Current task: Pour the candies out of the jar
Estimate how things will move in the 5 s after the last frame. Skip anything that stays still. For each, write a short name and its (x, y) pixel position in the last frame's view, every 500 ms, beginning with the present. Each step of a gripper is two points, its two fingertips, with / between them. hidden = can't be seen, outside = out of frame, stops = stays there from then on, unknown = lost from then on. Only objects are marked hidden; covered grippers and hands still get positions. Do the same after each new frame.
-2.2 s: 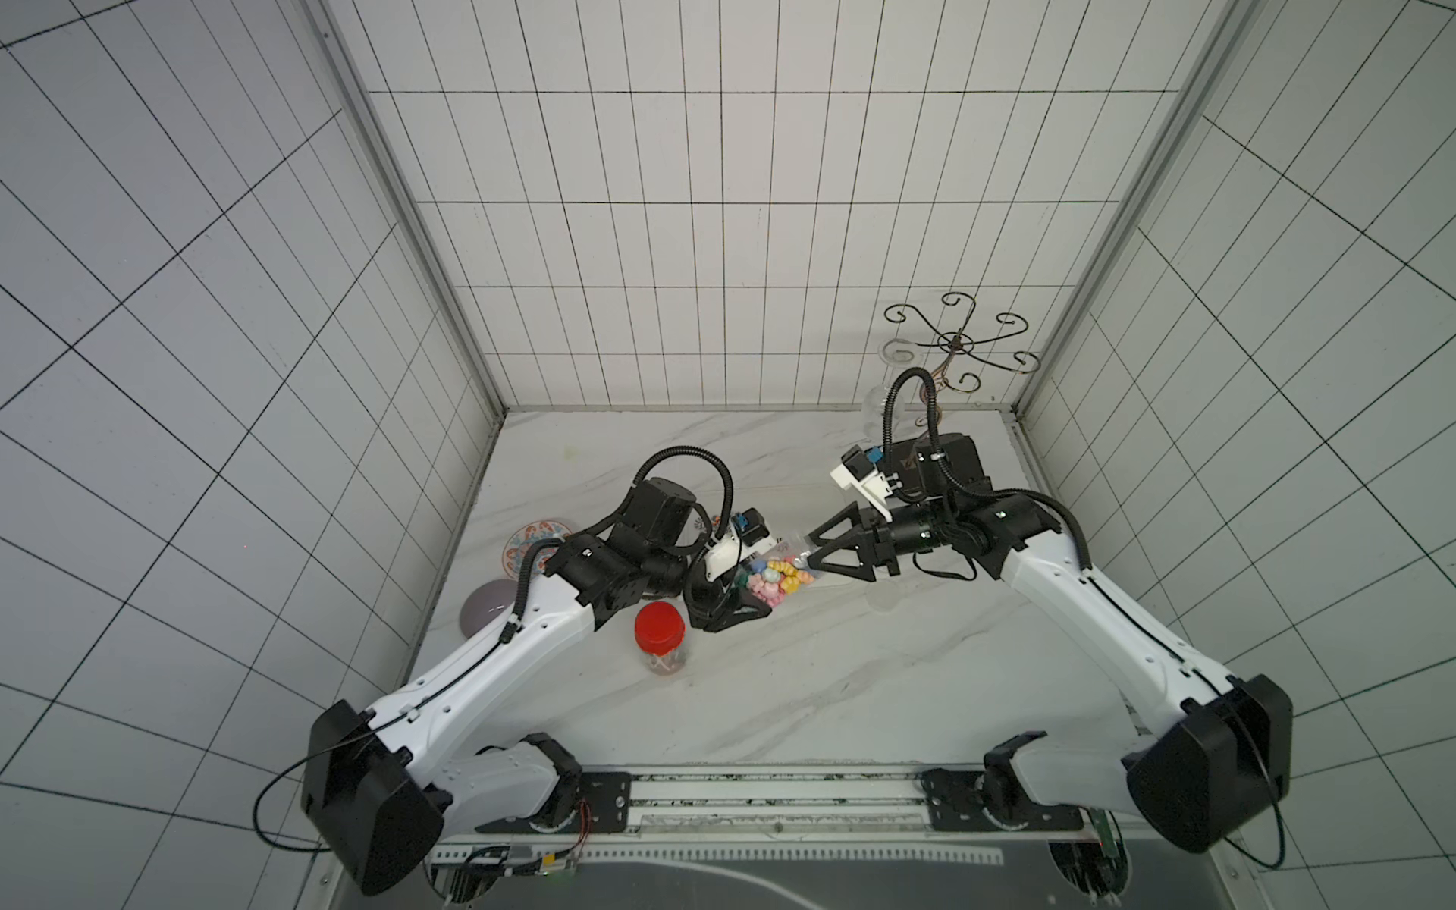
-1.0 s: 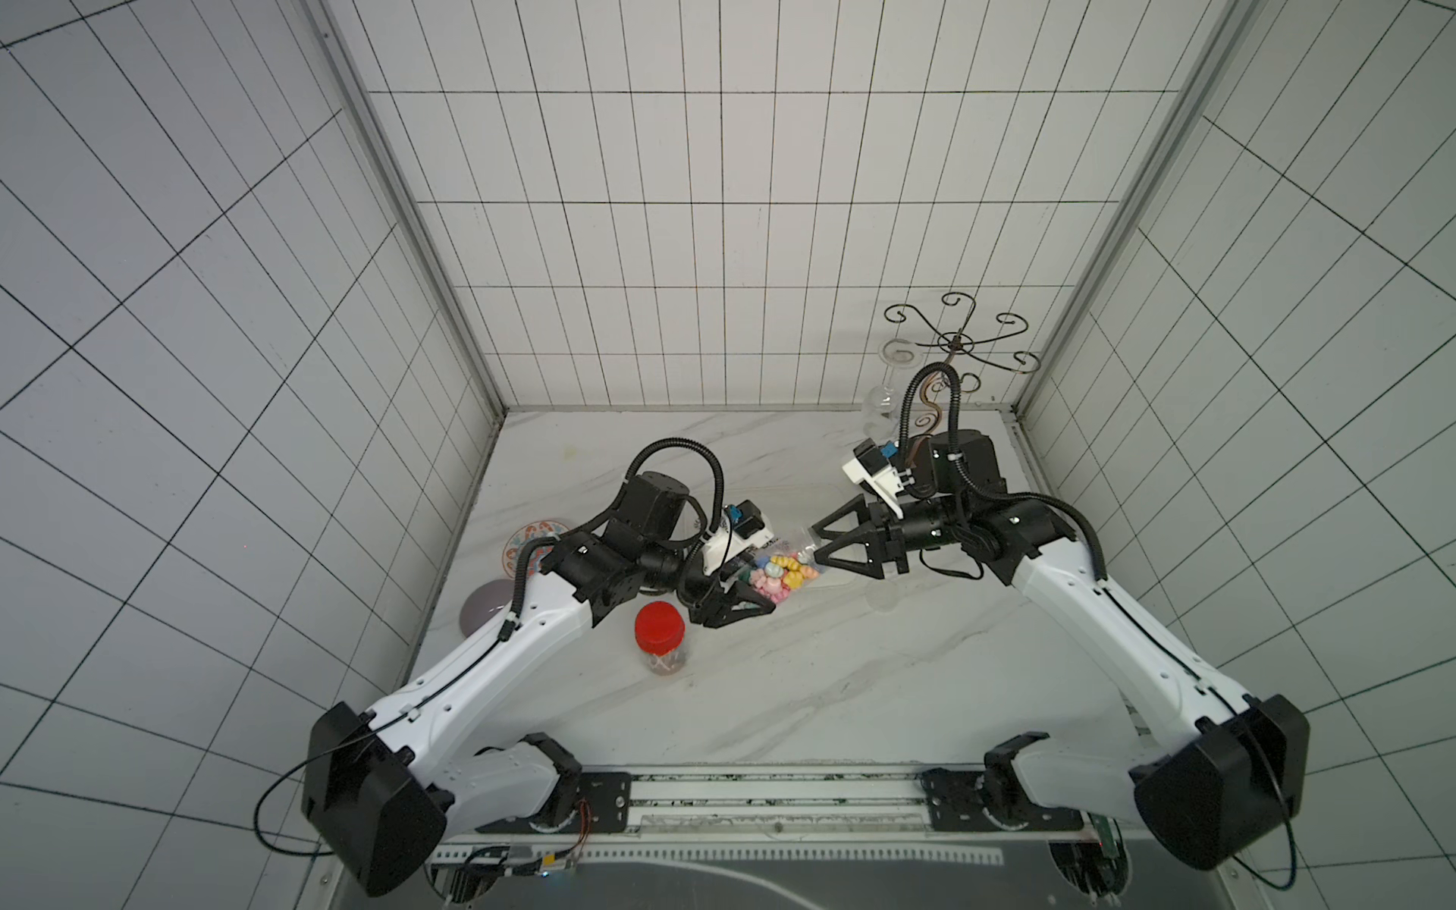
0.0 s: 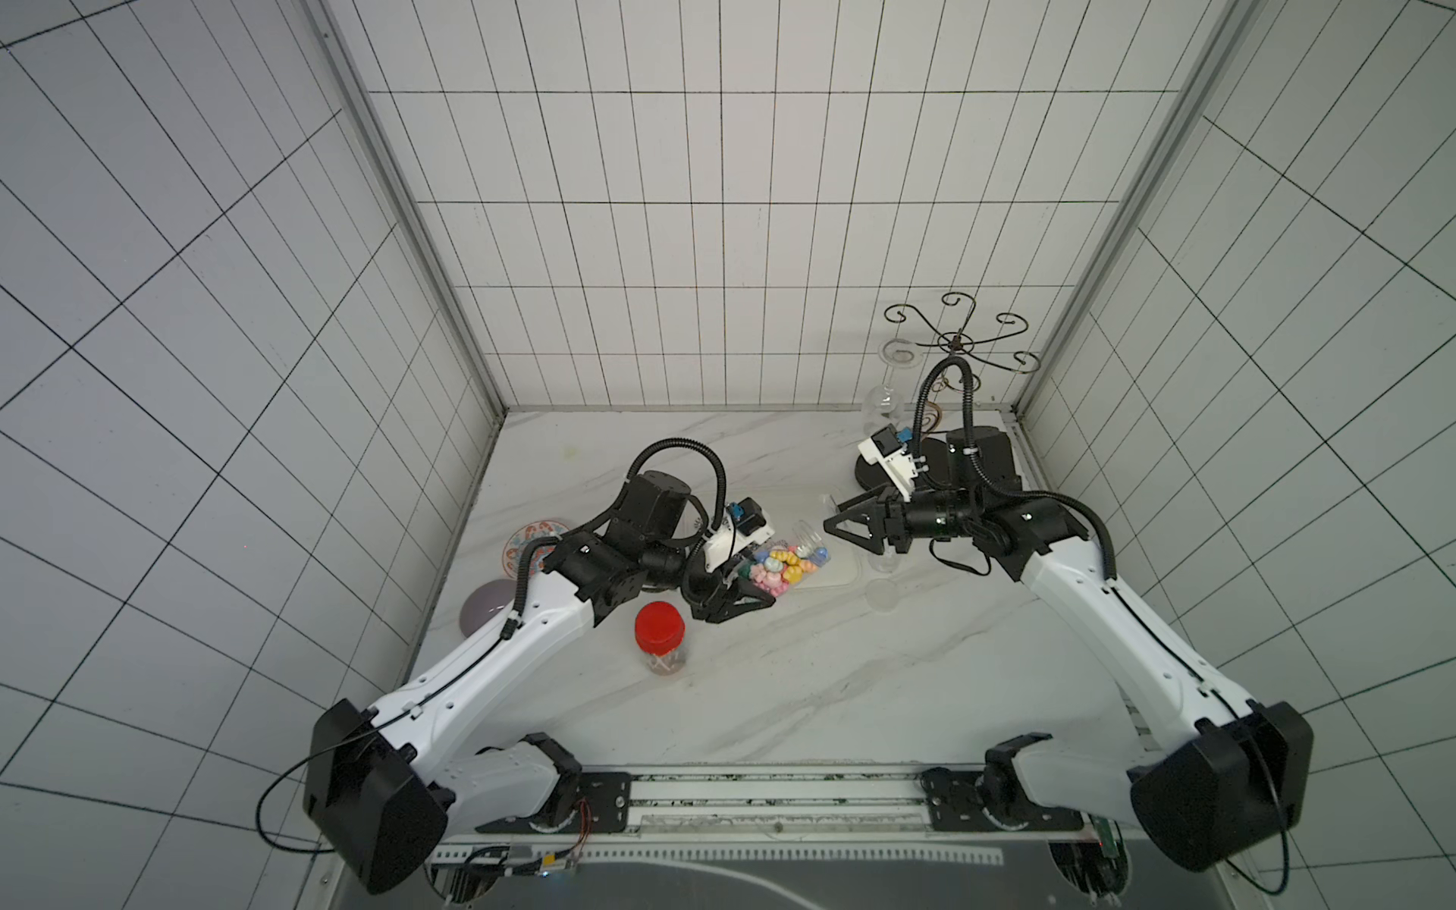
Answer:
clear plastic jar: (778, 564) (769, 546) (767, 544) (767, 544) (764, 544) (761, 541) (765, 544) (773, 546) hidden hidden hidden
clear round lid: (830, 528) (876, 566) (874, 617) (872, 636) stops
colorful candies: (780, 566) (773, 546) (772, 544) (770, 544) (768, 544) (764, 541) (767, 544) (781, 546) (793, 546) (800, 550) (802, 554)
robot's left gripper: (761, 566)/(772, 601) (745, 550)/(763, 582) (744, 547)/(762, 579) (743, 548)/(761, 579) (740, 547)/(759, 577) (729, 556)/(750, 582) (733, 557)/(756, 582) (737, 567)/(760, 591) (733, 559)/(755, 585) (731, 554)/(750, 582) (713, 546)/(730, 577)
robot's right gripper: (827, 524)/(839, 510) (870, 560)/(897, 557) (874, 615)/(904, 619) (862, 626)/(894, 631) (859, 624)/(902, 631) (864, 617)/(909, 623) (879, 608)/(925, 615) (884, 600)/(930, 606) (888, 593)/(932, 599) stops

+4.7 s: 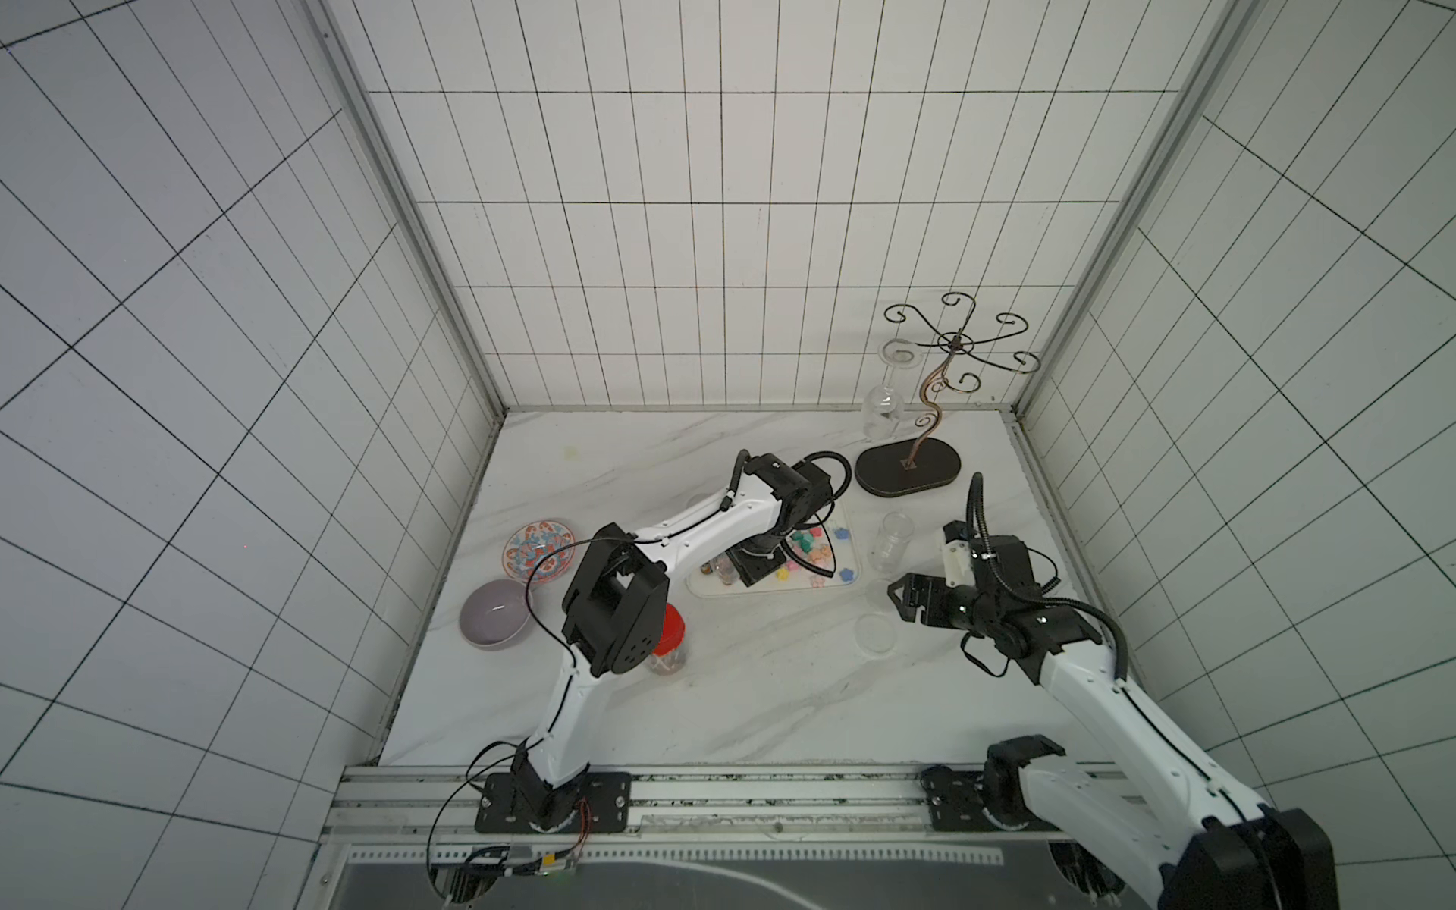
clear plastic jar: hidden hidden (767, 548) (737, 551) (769, 557) (778, 557) (778, 557) (778, 557) (778, 557) (782, 560) (788, 565)
robot's left gripper: (725, 549)/(743, 579) (705, 550)/(721, 582) (698, 535)/(717, 568) (688, 543)/(714, 572) (746, 573)/(762, 608) (756, 571)/(771, 607) (757, 572)/(771, 609) (757, 572)/(771, 608) (756, 571)/(770, 607) (755, 574)/(769, 610) (738, 541)/(768, 594)
robot's right gripper: (889, 587)/(932, 592) (890, 586)/(932, 591) (887, 587)/(926, 592) (875, 570)/(902, 567) (860, 494)/(875, 483) (819, 539)/(829, 527) (810, 555)/(815, 543) (807, 558)/(811, 549) stops

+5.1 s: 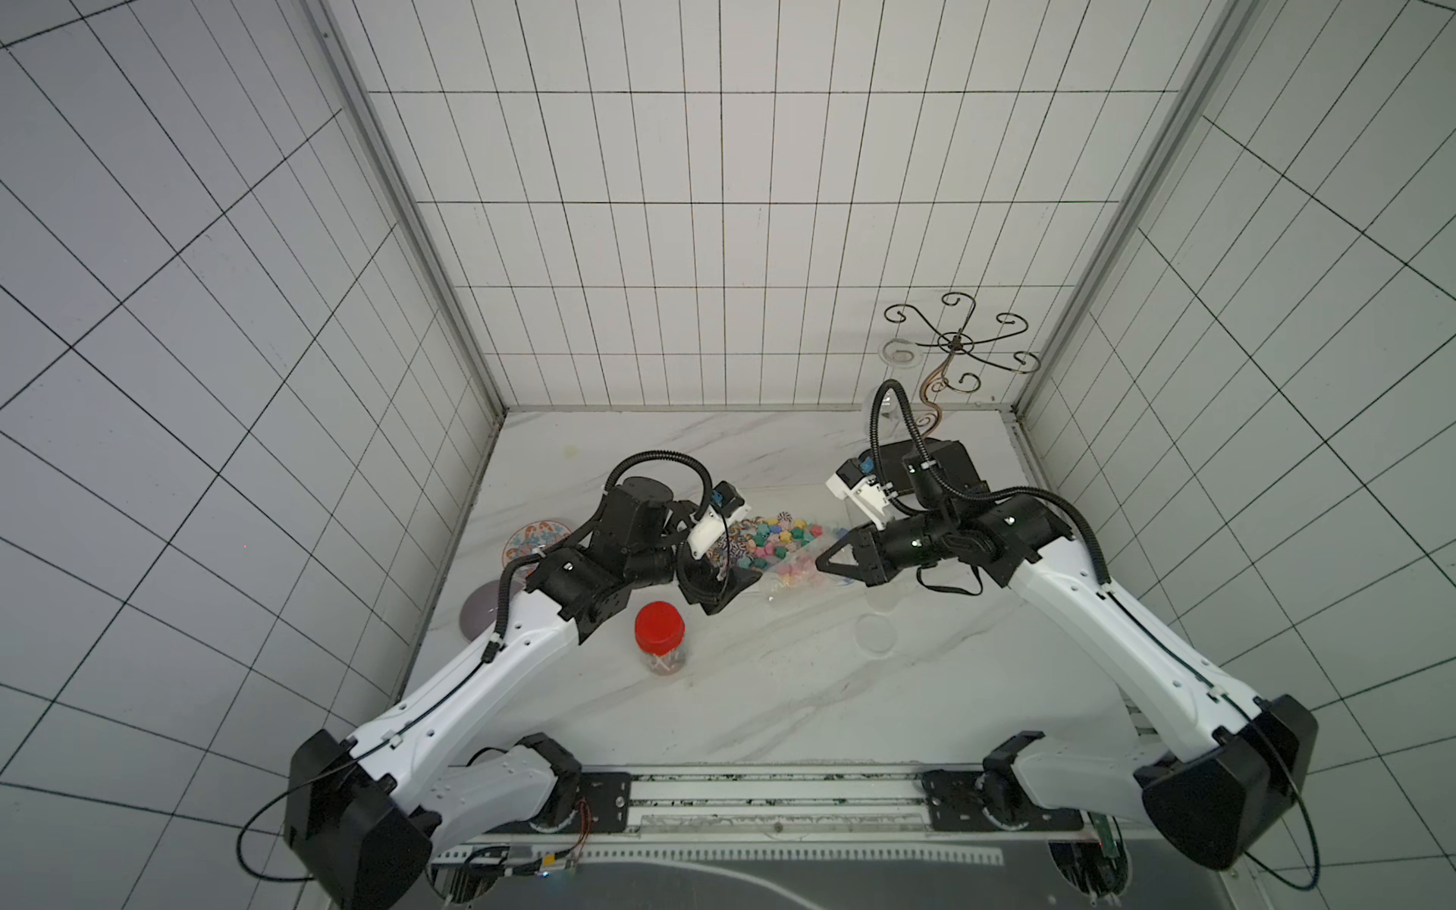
clear plastic jar: (789, 566) (866, 576) (926, 565) (900, 570) (850, 586) (842, 599) (844, 601) (844, 601) (844, 601) hidden (844, 601)
robot's left gripper: (724, 526)/(758, 576) (685, 492)/(730, 529) (684, 492)/(729, 528) (684, 492)/(729, 528) (678, 489)/(724, 525) (674, 488)/(721, 523) (673, 488)/(720, 522) (618, 471)/(670, 483) (614, 418)/(665, 418) (588, 457)/(627, 437) (590, 457)/(627, 436)
robot's right gripper: (816, 562)/(816, 562) (890, 572)/(891, 571) (944, 548)/(944, 548) (919, 545)/(920, 545) (847, 566)/(848, 566) (833, 578)/(833, 578) (828, 584)/(841, 581) (808, 578)/(855, 564) (736, 584)/(774, 555) (655, 622)/(688, 582) (639, 621)/(672, 581)

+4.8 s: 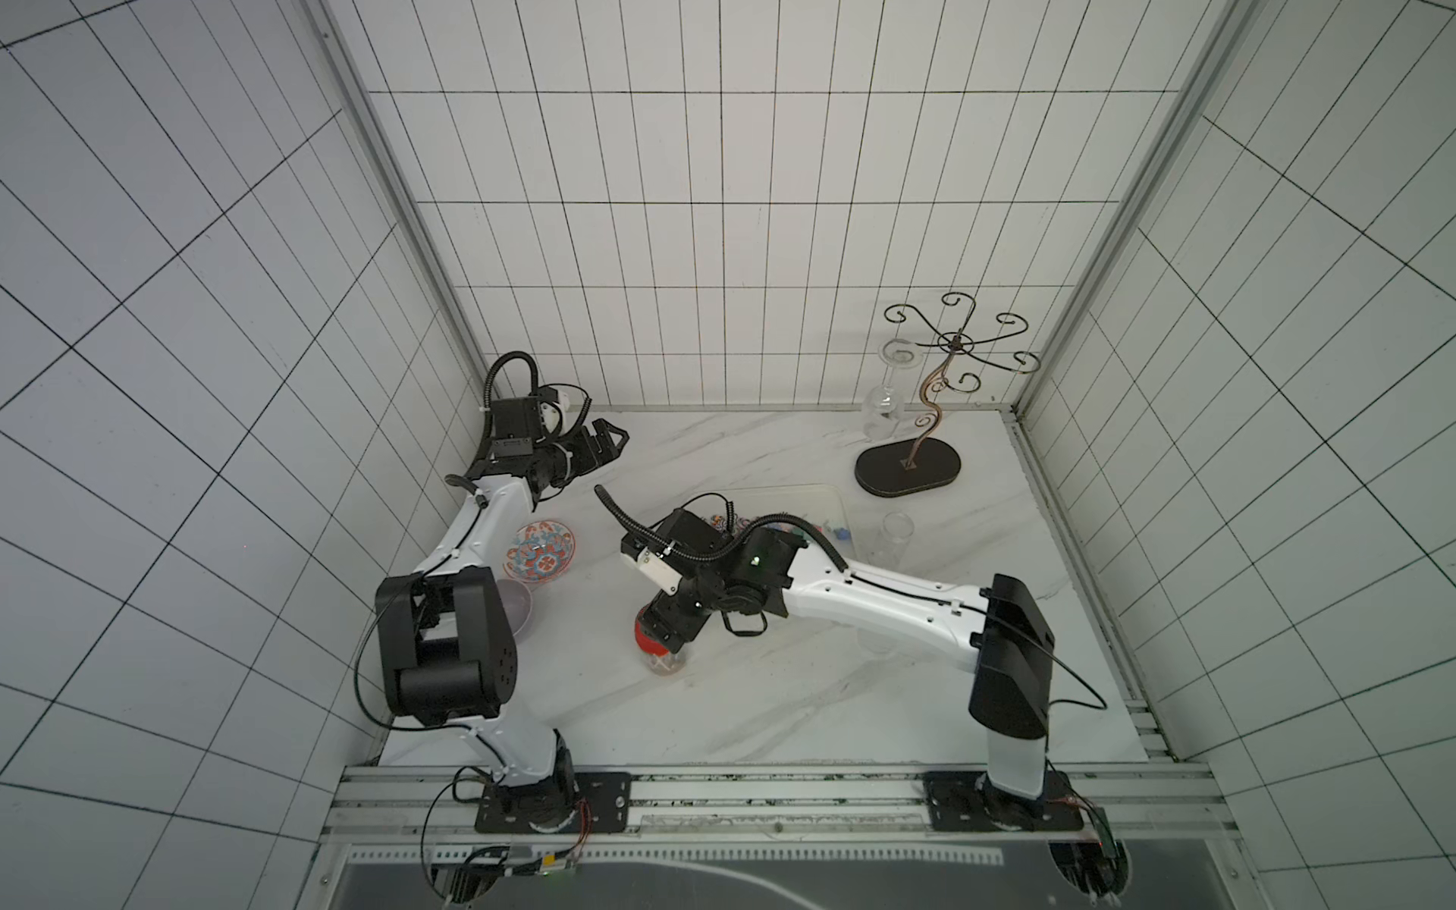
red-lidded jar of lollipops: (660, 637) (660, 637) (666, 630) (688, 593) (710, 556) (769, 523) (786, 522) (780, 529) (773, 532) (760, 529) (755, 529)
robot's left gripper: (589, 458)/(627, 437) (591, 457)/(628, 435) (591, 458)/(627, 435) (591, 458)/(627, 436) (603, 452)/(641, 435) (640, 470)/(680, 478) (703, 501)/(732, 548) (726, 519)/(747, 571) (734, 525)/(751, 580) stops
robot's right gripper: (642, 621)/(674, 581) (636, 630)/(668, 590) (642, 627)/(665, 597) (646, 627)/(669, 596) (685, 552)/(711, 527) (773, 499)/(801, 482) (792, 499)/(814, 486) (788, 507)/(806, 496) (783, 507)/(798, 497) (779, 502)/(790, 494) (769, 509)/(780, 500)

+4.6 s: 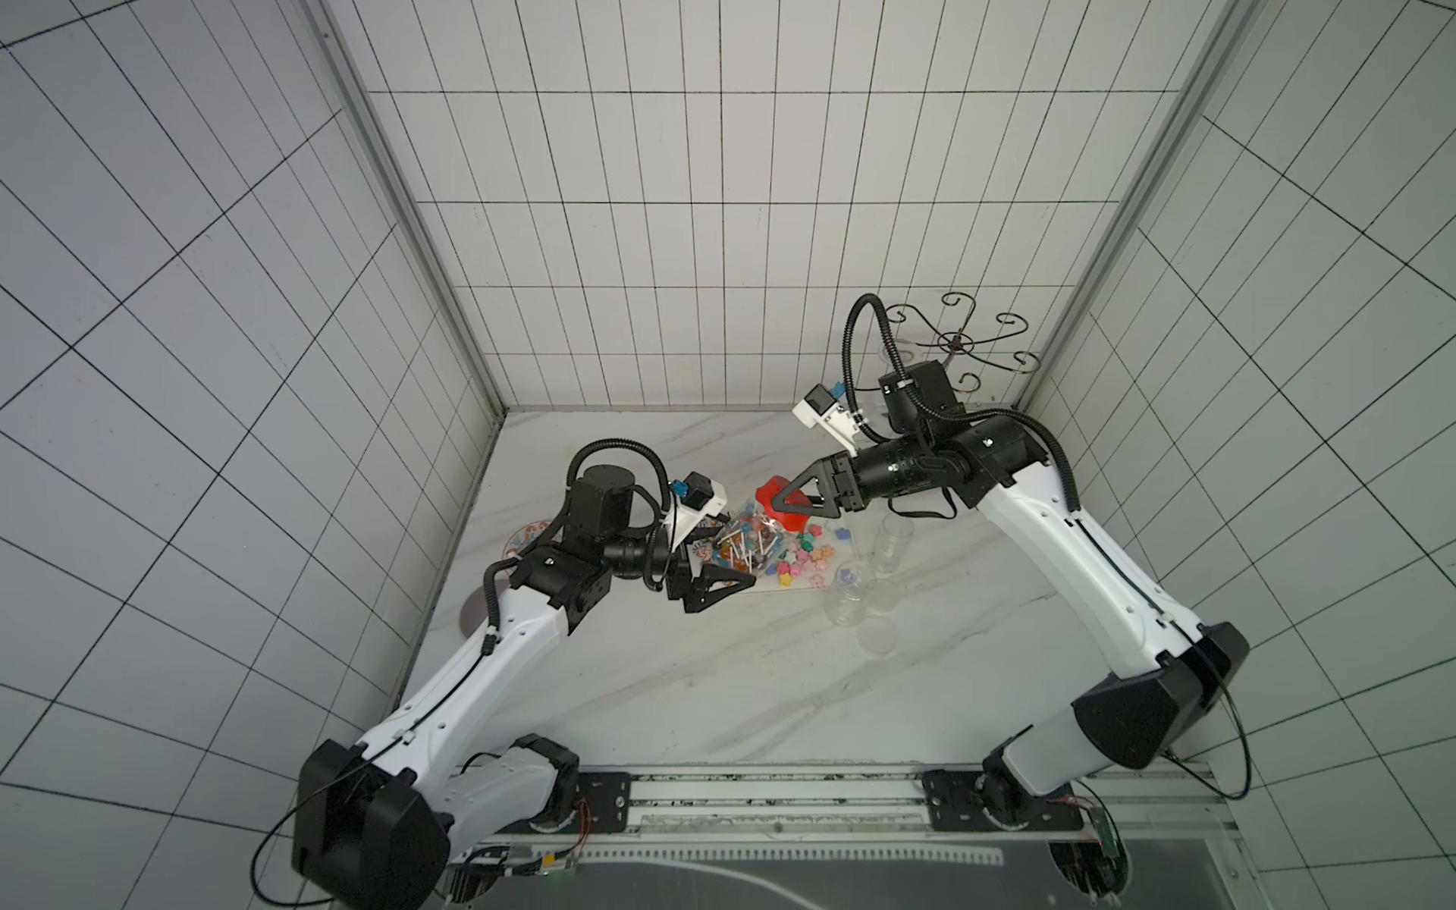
red-lidded jar of lollipops: (758, 528) (755, 530) (752, 532) (751, 534) (752, 539) (752, 550) (749, 568) (750, 574) stops
robot's left gripper: (739, 528)/(754, 580) (741, 532)/(754, 575) (741, 534)/(753, 573) (739, 532)/(752, 571) (726, 524)/(745, 562) (734, 562)/(754, 610) (718, 564)/(739, 611) (718, 565)/(739, 612) (719, 568)/(740, 614) (719, 566)/(741, 612) (734, 569)/(752, 613)
robot's right gripper: (777, 501)/(788, 492) (768, 508)/(779, 499) (768, 508)/(779, 499) (766, 508)/(780, 497) (771, 500)/(790, 493) (795, 503)/(815, 509) (796, 545)/(816, 559) (777, 551)/(795, 564) (772, 558)/(786, 566) (772, 558)/(785, 561) (785, 568)/(790, 551)

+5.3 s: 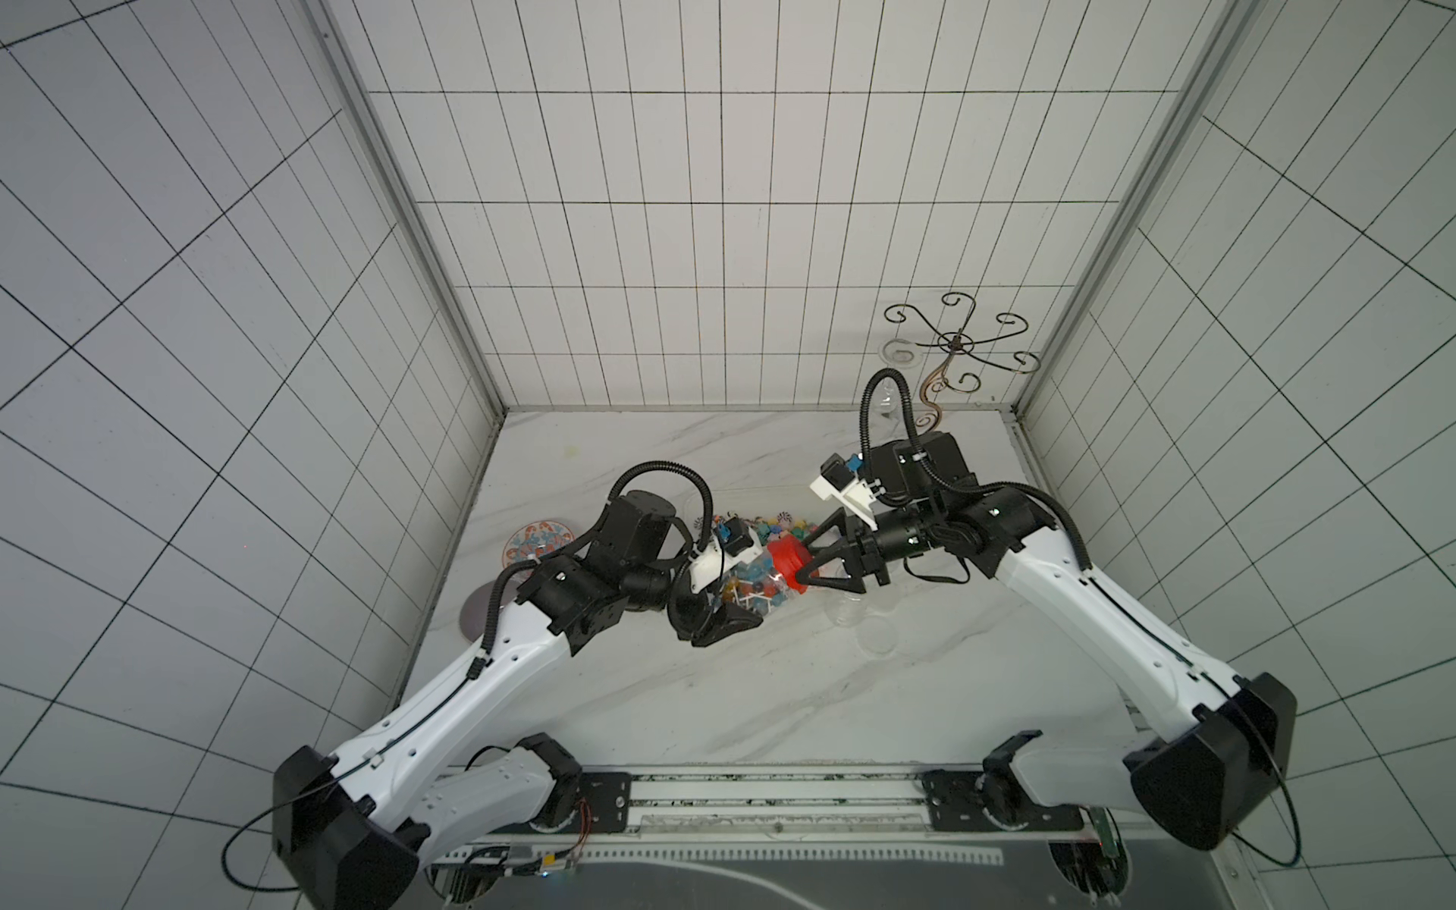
red-lidded jar of lollipops: (764, 578) (771, 570) (776, 564) (750, 546) (744, 550) (744, 551) (744, 551) (748, 544) (763, 561) (770, 573) (773, 572)
robot's left gripper: (745, 576)/(760, 619) (753, 573)/(765, 617) (752, 561)/(766, 606) (727, 542)/(749, 586) (715, 541)/(740, 585) (715, 542)/(740, 585) (716, 543)/(741, 586) (719, 539)/(744, 581) (744, 559)/(760, 603) (758, 573)/(764, 614) (761, 574)/(763, 613)
robot's right gripper: (795, 577)/(796, 552) (800, 582)/(800, 549) (800, 587)/(804, 551) (806, 554)/(821, 526) (791, 494)/(818, 496) (774, 507)/(800, 514) (760, 521)/(783, 525) (763, 519)/(781, 519) (787, 551)/(797, 534) (802, 572)/(802, 539) (805, 574)/(803, 536)

